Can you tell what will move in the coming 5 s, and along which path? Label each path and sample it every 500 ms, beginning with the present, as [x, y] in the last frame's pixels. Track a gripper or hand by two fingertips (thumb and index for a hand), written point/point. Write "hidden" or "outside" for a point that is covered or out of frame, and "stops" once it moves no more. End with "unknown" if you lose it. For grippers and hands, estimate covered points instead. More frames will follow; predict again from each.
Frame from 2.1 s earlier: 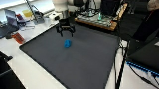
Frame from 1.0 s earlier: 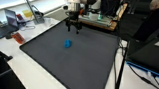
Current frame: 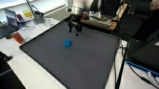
human hand: outside outside outside outside outside outside outside outside outside [156, 11]/[148, 21] [147, 6]/[139, 16]
gripper: [71, 33]/[77, 36] [73, 34]/[80, 38] [76, 33]/[82, 39] [74, 31]/[82, 38] [73, 33]/[83, 39] [67, 36]/[78, 40] [64, 38]/[75, 43] [62, 40]/[73, 43] [61, 41]/[71, 43] [59, 43]/[67, 44] [58, 44]/[65, 44]

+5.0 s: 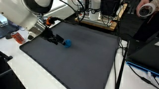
human hand: [147, 6]/[139, 16] [145, 1]/[141, 6] outside outside outside outside outside outside outside outside outside
gripper: [58, 44]/[65, 44] [54, 46]/[60, 46] [54, 44]/[61, 43] [56, 38]/[63, 37] [60, 35]/[67, 34] [61, 32]/[68, 32] [64, 30]/[71, 30] [69, 30]/[76, 31] [72, 30]/[77, 32] [73, 27]/[78, 30] [73, 28]/[78, 31]

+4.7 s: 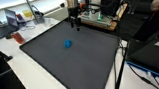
gripper: [73, 28]/[78, 31] [73, 28]/[78, 31] [72, 31]/[75, 36] [70, 35]/[72, 41] [68, 37]/[69, 44] [68, 39]/[68, 46] [67, 40]/[68, 47] [67, 42]/[67, 46] [67, 43]/[67, 44] [67, 42]/[68, 45] [66, 38]/[68, 44]

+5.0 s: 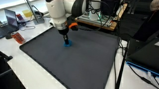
gripper: [66, 38]/[68, 44] [66, 32]/[69, 39] [68, 28]/[71, 37] [69, 31]/[70, 41] [68, 37]/[68, 47] [67, 40]/[67, 51] [65, 40]/[66, 50] [61, 36]/[64, 45] [57, 31]/[61, 39] [58, 29]/[61, 36] [59, 31]/[60, 37]

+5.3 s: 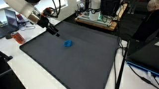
gripper: [58, 31]/[59, 36] [58, 34]/[58, 37] [59, 35]/[60, 37] [61, 32]/[63, 33] [63, 29]/[67, 29] [66, 27]/[71, 28] [69, 27]/[74, 29] [70, 26]/[75, 29] [74, 24]/[79, 28] [77, 22]/[81, 27] [78, 26]/[79, 32]

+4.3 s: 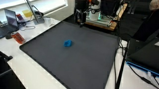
gripper: [76, 22]/[81, 27] [78, 24]/[81, 29] [77, 29]/[77, 36] [75, 34]/[70, 41] [73, 37]/[67, 43] [73, 37]/[67, 43] [71, 40]/[64, 46] [71, 42]/[63, 46] [70, 42]/[64, 46] [68, 44]/[66, 45] [69, 43]/[64, 45]

